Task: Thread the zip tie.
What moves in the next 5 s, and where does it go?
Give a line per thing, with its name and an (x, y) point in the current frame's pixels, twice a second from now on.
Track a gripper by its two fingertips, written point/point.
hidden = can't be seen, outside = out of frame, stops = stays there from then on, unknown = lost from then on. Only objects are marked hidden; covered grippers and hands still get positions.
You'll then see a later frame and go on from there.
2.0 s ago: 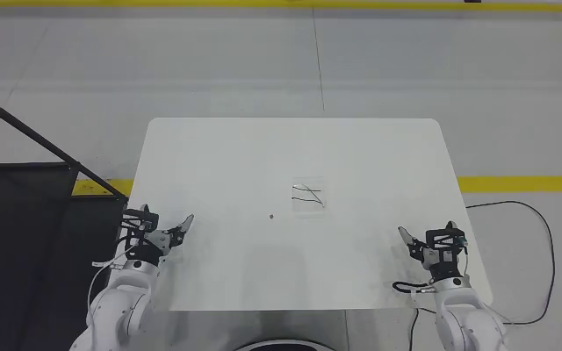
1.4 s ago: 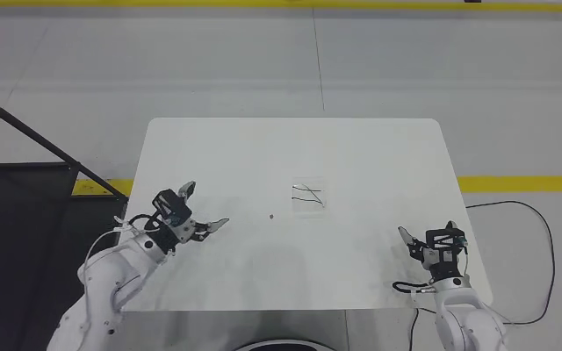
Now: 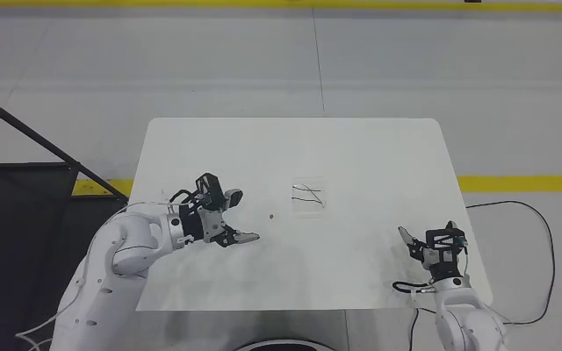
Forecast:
robot's left gripper: (237, 190)/(256, 241) (253, 173)/(283, 197) (256, 174)/(288, 187) (265, 184)/(299, 183) (277, 183)/(302, 181) (284, 182)/(300, 181) (289, 183)/(299, 182) (291, 183)/(297, 183) (291, 185)/(297, 185) (292, 186)/(296, 185) (287, 184)/(288, 184)

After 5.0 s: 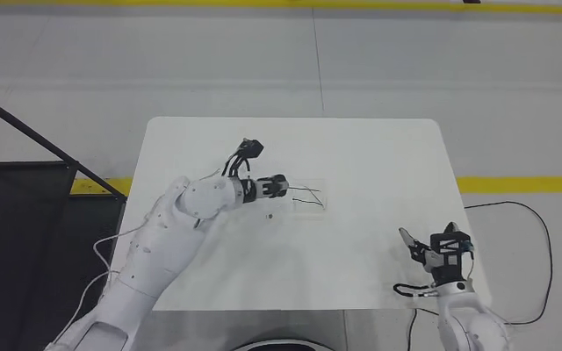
black zip tie: (303, 189) (286, 199) (283, 191) (295, 204) (303, 211) (306, 221) (307, 227) stops
robot's left gripper: (287, 184)/(288, 184) (271, 193)/(271, 193) (267, 186)/(268, 187) (282, 195)/(282, 195) (287, 198)/(287, 198) (295, 213)/(295, 214) (297, 216)/(297, 217) stops
robot's right gripper: (396, 231)/(452, 225) (370, 255)/(425, 231) (364, 257)/(417, 230) (325, 278)/(351, 222) (325, 278)/(347, 222) (329, 232)/(363, 205) (311, 243)/(331, 215) (312, 236)/(319, 225) (314, 232)/(315, 231) (314, 233)/(315, 233) (311, 239)/(317, 228)

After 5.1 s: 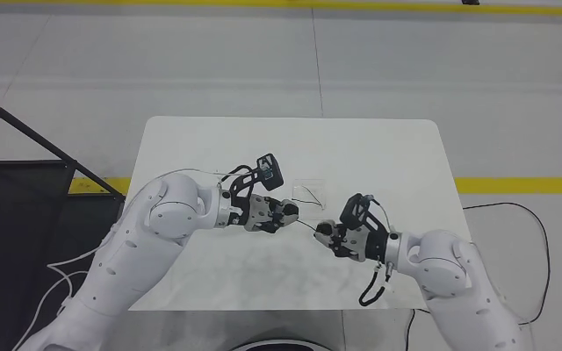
black zip tie: (309, 226) (309, 226) (310, 225) (310, 217) (309, 205) (308, 193) stops
robot's left gripper: (299, 216)/(299, 217) (299, 216)/(299, 217) (299, 216)/(299, 217) (292, 187)/(299, 224) (284, 178)/(290, 222) (288, 171)/(290, 212) (305, 179)/(306, 195) (309, 183)/(309, 188) stops
robot's right gripper: (312, 236)/(316, 230) (312, 238)/(317, 228) (315, 233)/(315, 233) (309, 223)/(310, 223) (309, 217)/(309, 216) (310, 206)/(310, 206) stops

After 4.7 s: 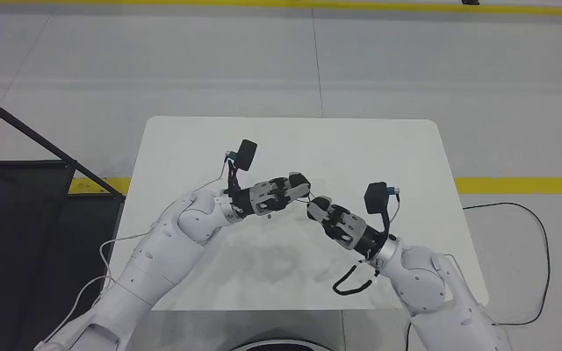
black zip tie: (308, 191) (309, 192) (304, 188) (269, 174) (249, 167) (233, 163) (236, 161) (236, 160) (236, 159) (237, 159) (250, 165)
robot's left gripper: (310, 181)/(311, 188) (311, 182)/(311, 188) (309, 180)/(309, 180) (256, 156)/(256, 157) (252, 158)/(252, 158) (227, 151)/(227, 151) (231, 149)/(231, 149) (232, 148)/(232, 148) (230, 147)/(230, 147) (231, 147)/(231, 147) (242, 149)/(242, 150)
robot's right gripper: (307, 203)/(307, 203) (308, 203)/(308, 203) (306, 204)/(311, 199) (299, 214)/(331, 189) (287, 214)/(330, 189) (273, 201)/(320, 179) (275, 199)/(305, 184) (281, 200)/(302, 188) (284, 200)/(299, 191) (289, 195)/(294, 192) (292, 182)/(293, 182)

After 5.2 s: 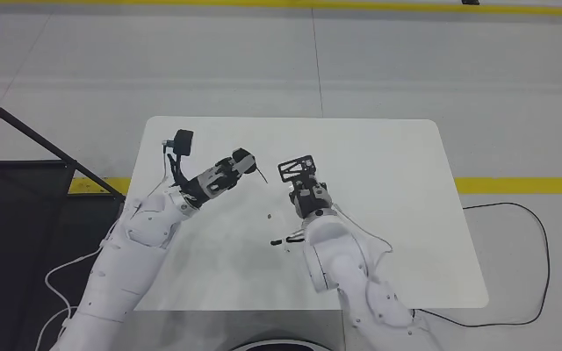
black zip tie: (257, 168) (271, 184) (279, 194) (289, 204) (293, 211) (295, 214) stops
robot's left gripper: (254, 155)/(254, 155) (276, 179)/(277, 179) (280, 181)/(280, 181) (297, 197)/(297, 197) (301, 199)/(301, 199) (304, 202)/(304, 203) stops
robot's right gripper: (300, 175)/(301, 175) (309, 190)/(309, 190) (309, 191)/(310, 190) (316, 194)/(317, 194) (318, 194)/(319, 193) (324, 187)/(325, 187) (315, 186)/(316, 185) (317, 184)/(317, 183) (318, 184)/(318, 183) (311, 185)/(311, 185) (297, 196)/(298, 195)

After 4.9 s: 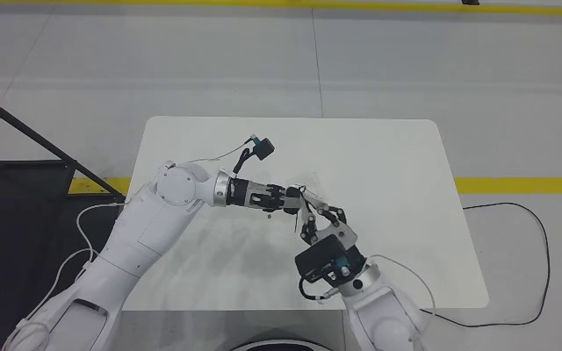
black zip tie: (297, 214) (297, 215) (297, 218) (296, 223) (296, 228) (295, 230) (296, 219) (297, 212) (299, 212) (298, 207) (297, 201)
black zip tie: (304, 187) (300, 191) (299, 198) (300, 204) (305, 209) (306, 214) (306, 214) (308, 210) (312, 203) (309, 203) (304, 210)
robot's left gripper: (304, 202)/(304, 203) (304, 202)/(304, 203) (305, 205)/(305, 205) (304, 214)/(304, 214) (303, 221)/(303, 221) (303, 219)/(303, 219) (303, 208)/(303, 208) (302, 201)/(302, 201) (305, 203)/(305, 204) (305, 200)/(305, 201) (300, 191)/(301, 192)
robot's right gripper: (300, 193)/(301, 192) (293, 199)/(294, 199) (288, 206)/(289, 205) (300, 201)/(300, 200) (311, 201)/(311, 200) (305, 205)/(305, 205) (303, 207)/(303, 206) (309, 202)/(309, 202) (316, 193)/(317, 193) (312, 191)/(312, 191) (290, 223)/(346, 193)

